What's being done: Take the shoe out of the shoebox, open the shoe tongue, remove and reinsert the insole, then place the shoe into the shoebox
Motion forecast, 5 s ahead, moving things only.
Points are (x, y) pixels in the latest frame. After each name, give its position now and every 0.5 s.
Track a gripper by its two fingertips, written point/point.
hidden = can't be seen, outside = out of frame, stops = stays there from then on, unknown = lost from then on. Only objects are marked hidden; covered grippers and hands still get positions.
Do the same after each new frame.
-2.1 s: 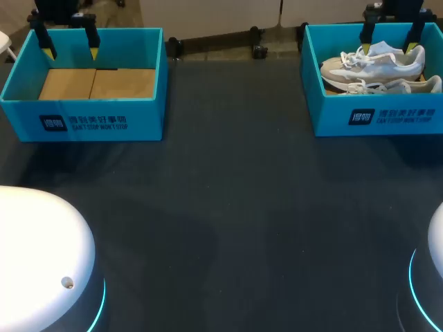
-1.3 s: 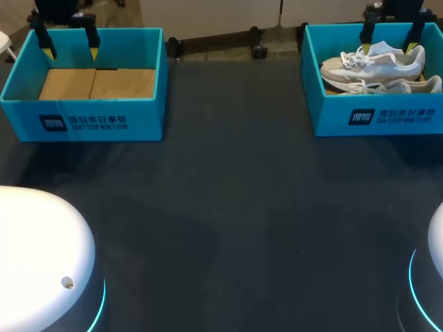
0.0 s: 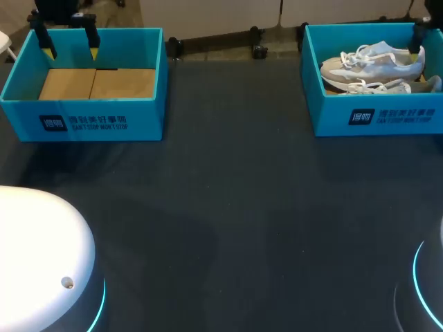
white sneaker: (387, 98) (387, 98) (387, 98) (387, 98) (387, 98) (387, 98) (384, 90) (384, 76) (385, 65) (389, 63) (395, 63)
robot's right gripper: (414, 62)/outside (423, 71)/outside (424, 82)/outside (422, 92)/outside (419, 99)/outside (427, 105)/(439, 105) (429, 92)/(436, 92) (437, 67)/(442, 67) (439, 44)/outside outside outside

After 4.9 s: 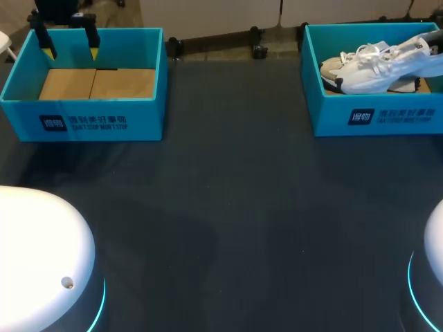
white sneaker: (394, 65) (398, 57) (397, 40) (395, 29) (397, 32) (403, 40) (402, 44) (392, 56) (377, 67) (370, 79) (345, 129)
robot's right gripper: outside outside outside outside outside outside outside outside outside (441, 88)/outside (413, 135)/(417, 136)

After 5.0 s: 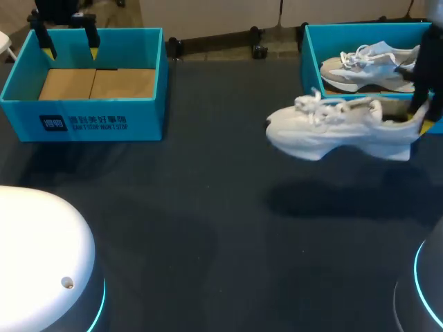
white sneaker: (345, 129) (325, 144) (307, 154) (270, 177) (249, 205) (241, 220) (233, 226) (231, 231) (229, 235) stops
robot's right gripper: (413, 135)/(417, 136) (396, 147)/(400, 148) (362, 159)/(365, 161) (334, 177)/(337, 178) (314, 196)/(317, 197) (309, 207)/(313, 208) (299, 214)/(303, 215) (297, 222)/(300, 223) (292, 227)/(295, 228) (290, 228)/(293, 229) (278, 225)/(294, 231)

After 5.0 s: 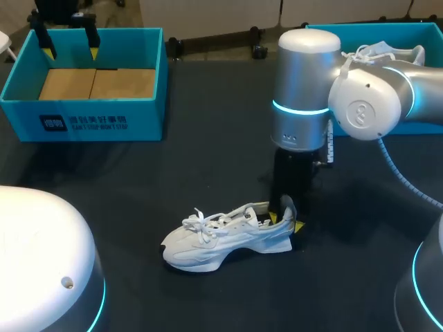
robot's right gripper: (278, 225)/(294, 231) (278, 212)/(299, 221) (275, 194)/(316, 205) (281, 197)/(319, 198) (282, 199)/(318, 188) (296, 203)/(322, 187) (302, 215)/(315, 187) (303, 223)/(310, 189) (336, 219)/(335, 185) (348, 224)/(347, 191) (342, 229)/(338, 196)

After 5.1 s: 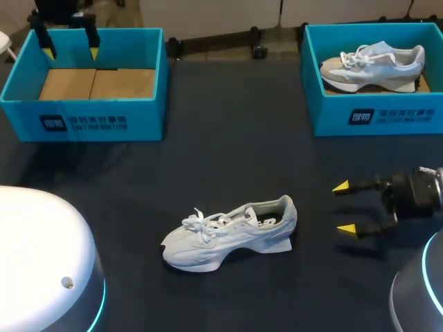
white sneaker: (229, 235) (229, 235) (229, 235) (229, 235) (229, 235) (229, 235) (229, 235) (231, 232) (235, 228) (238, 227) (238, 228)
robot's right gripper: (338, 229)/(334, 196) (323, 228)/(317, 195) (304, 234)/(297, 201) (292, 240)/(285, 207) (285, 238)/(278, 205) (279, 243)/(272, 211) (274, 242)/(268, 210) (271, 241)/(267, 214) (277, 237)/(276, 210) (277, 241)/(280, 214) (278, 241)/(280, 214)

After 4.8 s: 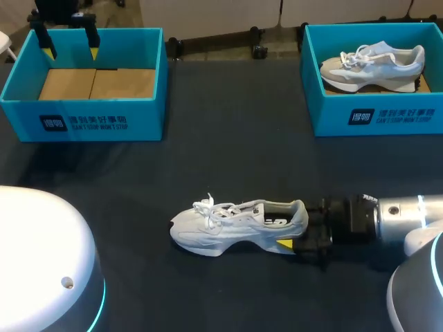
robot's left gripper: (57, 57)/(93, 57) (67, 56)/(103, 54) (100, 69)/(139, 68) (137, 95)/(178, 96) (138, 95)/(178, 96) (174, 130)/(216, 133) (210, 159)/(251, 166) (226, 183)/(265, 193) (228, 191)/(266, 202) (229, 200)/(266, 213) (220, 205)/(256, 220)

